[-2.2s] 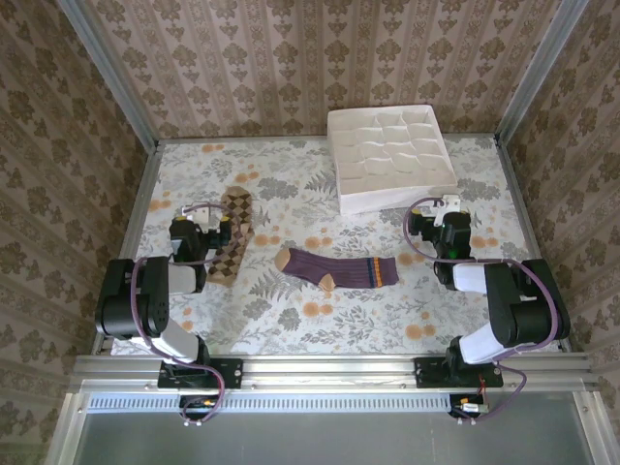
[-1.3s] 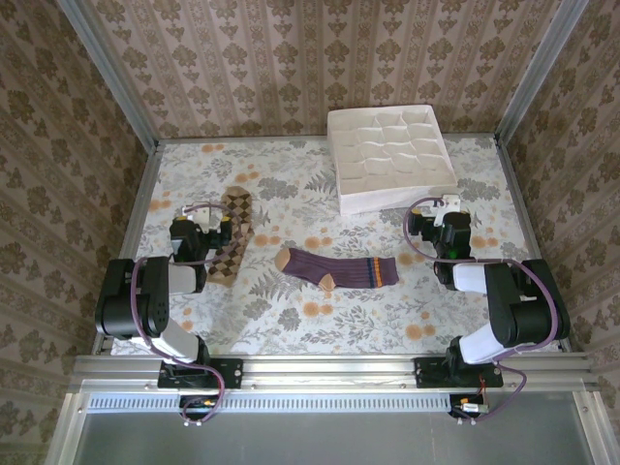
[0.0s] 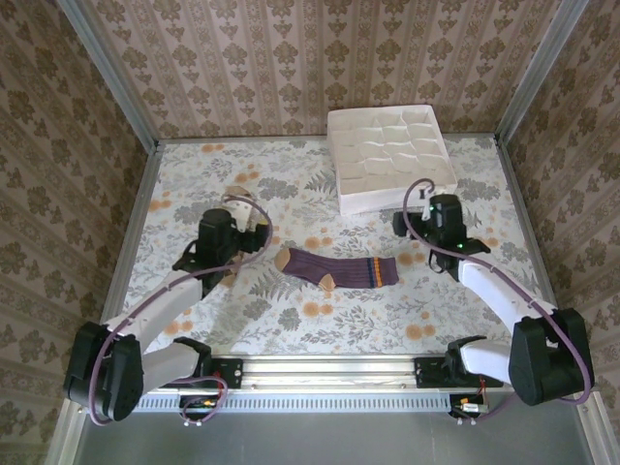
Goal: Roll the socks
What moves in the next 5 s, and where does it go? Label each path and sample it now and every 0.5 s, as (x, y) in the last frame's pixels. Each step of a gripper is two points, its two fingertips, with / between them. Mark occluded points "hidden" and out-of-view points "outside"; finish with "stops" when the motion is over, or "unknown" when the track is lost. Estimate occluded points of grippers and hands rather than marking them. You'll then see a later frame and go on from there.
purple sock: (335, 269) (329, 269) (323, 269) (314, 258) (312, 249) (314, 247) (314, 247) (311, 245) (306, 243) stops
robot's left gripper: (236, 214)/(262, 223) (306, 262)/(319, 267) (290, 251)/(302, 251) (298, 217)/(311, 219) (296, 206)/(311, 214) (303, 276)/(315, 292) (320, 283)/(327, 301) (329, 286)/(331, 290) (311, 276)/(311, 276) (307, 282)/(307, 283) (307, 282)/(307, 283)
robot's right gripper: (400, 215)/(433, 215) (365, 262)/(387, 258) (352, 272)/(368, 268) (323, 294)/(341, 287) (323, 282)/(345, 268) (357, 288)/(378, 257) (363, 283)/(384, 251) (358, 284)/(380, 255) (340, 289)/(359, 268) (315, 286)/(329, 265) (312, 291)/(320, 271)

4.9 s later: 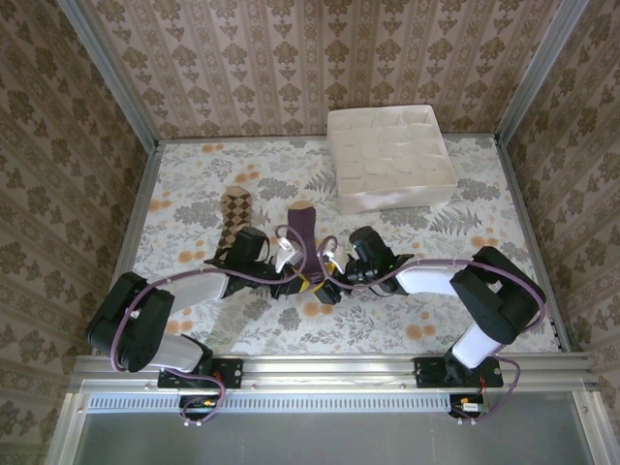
robot's left gripper: (307, 283)/(307, 283) (306, 278)/(306, 278) (290, 270)/(298, 279) (296, 277)/(305, 287) (306, 280)/(308, 282) (312, 285)/(312, 285) (303, 281)/(303, 281) (298, 280)/(298, 280) (293, 262)/(299, 267) (302, 287)/(304, 295) (302, 289)/(302, 299)
robot's right gripper: (313, 291)/(323, 270) (314, 281)/(314, 281) (317, 286)/(317, 285) (317, 285)/(317, 285) (319, 285)/(319, 285) (323, 286)/(324, 286) (318, 281)/(326, 280) stops

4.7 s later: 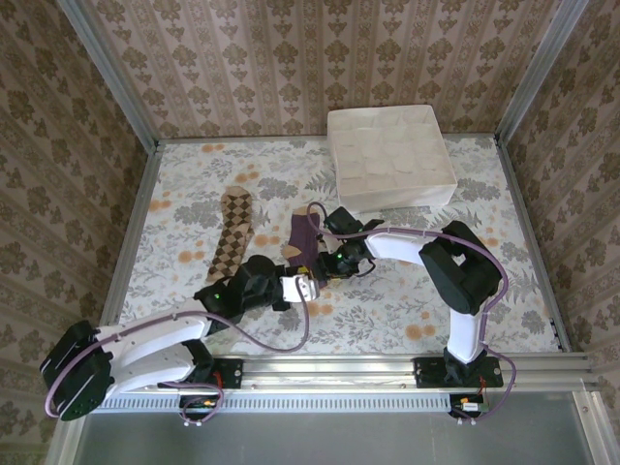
purple sock: (305, 251) (305, 250) (307, 251) (309, 252) (311, 253) (312, 257) (314, 260) stops
robot's left gripper: (307, 274)/(310, 286) (302, 293)/(301, 303) (304, 286)/(303, 298) (307, 289)/(307, 289) (319, 293)/(319, 294) (316, 303)/(316, 303) (314, 297)/(314, 297) (311, 297)/(311, 297) (310, 292)/(310, 292) (311, 289)/(311, 289) (299, 279)/(305, 291)
robot's right gripper: (317, 279)/(327, 278) (317, 279)/(327, 278) (318, 278)/(328, 278) (321, 279)/(332, 278) (340, 282)/(351, 279) (327, 295)/(334, 284) (317, 292)/(322, 277) (316, 299)/(320, 287) (318, 301)/(322, 291) (321, 290)/(321, 289) (321, 290)/(321, 289)

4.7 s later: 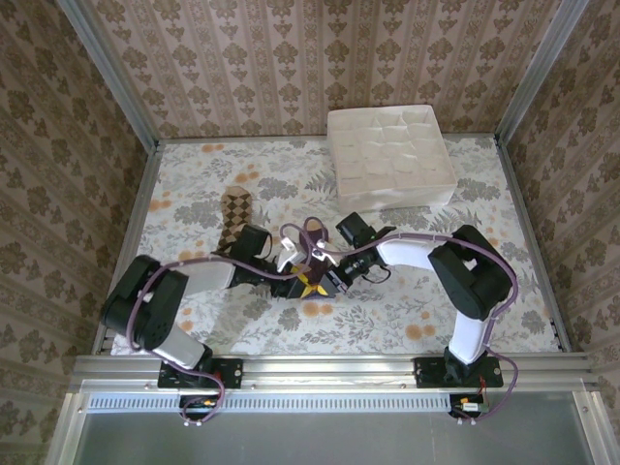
purple sock: (315, 263) (315, 262) (316, 262) (315, 260) (314, 257) (313, 255) (314, 254) (314, 253) (315, 253) (317, 252) (323, 251)
robot's left gripper: (307, 282)/(310, 289) (304, 276)/(311, 289) (313, 283)/(313, 283) (308, 275)/(309, 275) (306, 270)/(306, 270) (303, 264)/(306, 267) (301, 263)/(304, 278) (307, 283)/(306, 296) (306, 277)/(306, 290) (308, 275)/(306, 288) (313, 277)/(313, 278)
robot's right gripper: (321, 290)/(321, 289) (321, 290)/(321, 289) (321, 290)/(322, 289) (317, 286)/(323, 281) (320, 278)/(321, 277) (322, 277)/(323, 277) (320, 278)/(321, 278) (320, 279)/(322, 279) (320, 279)/(322, 279) (320, 279)/(322, 279) (323, 279)/(330, 278)

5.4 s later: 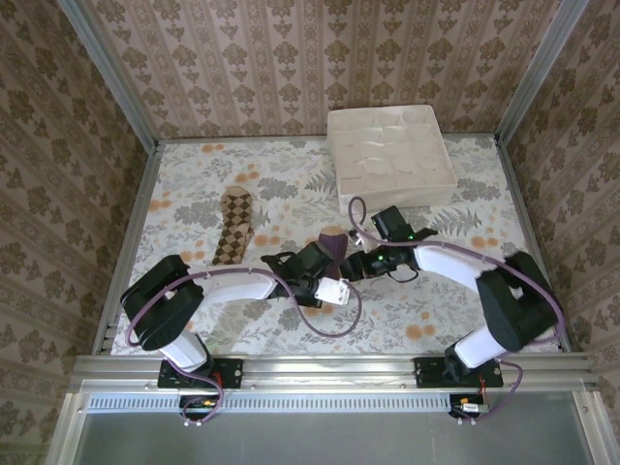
purple sock: (330, 260) (333, 270) (330, 272) (327, 274) (325, 274) (322, 274) (323, 273) (325, 272) (325, 271) (331, 273) (338, 285)
robot's left gripper: (324, 290)/(324, 291) (328, 297)/(328, 298) (322, 297)/(322, 298) (323, 299)/(323, 300) (318, 292)/(318, 293) (311, 285)/(313, 288) (300, 254)/(304, 264) (309, 284)/(308, 297) (312, 284)/(309, 296) (314, 288)/(314, 288) (318, 304)/(318, 305)
robot's right gripper: (340, 276)/(351, 273) (351, 278)/(363, 269) (340, 295)/(348, 281) (325, 293)/(332, 281) (322, 293)/(329, 285) (322, 286)/(323, 286) (321, 287)/(322, 286) (321, 286)/(323, 286) (321, 286)/(324, 286) (323, 285)/(330, 284) (341, 276)/(351, 272)

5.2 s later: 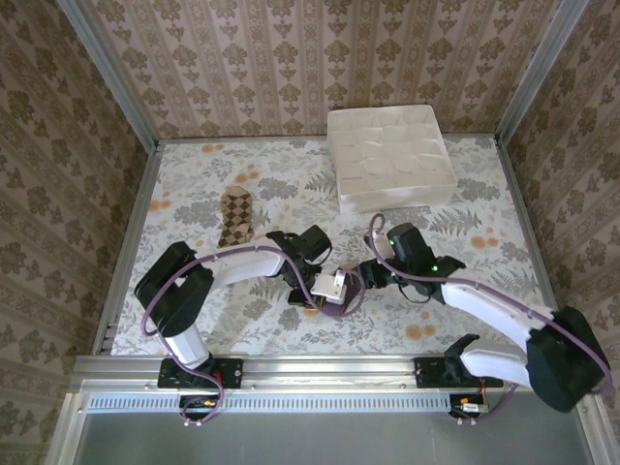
robot's left gripper: (319, 305)/(319, 306) (318, 306)/(318, 307) (317, 311)/(317, 312) (318, 317)/(318, 317) (328, 319)/(328, 320) (336, 317)/(336, 318) (333, 310)/(333, 311) (334, 309)/(334, 310) (336, 308)/(336, 309) (323, 284)/(328, 297) (323, 283)/(330, 296)
robot's right gripper: (351, 275)/(362, 270) (359, 291)/(371, 291) (357, 288)/(359, 288) (344, 283)/(344, 283) (339, 282)/(340, 282) (342, 270)/(353, 268) (358, 284)/(372, 284) (351, 302)/(365, 303) (352, 302)/(354, 303) stops

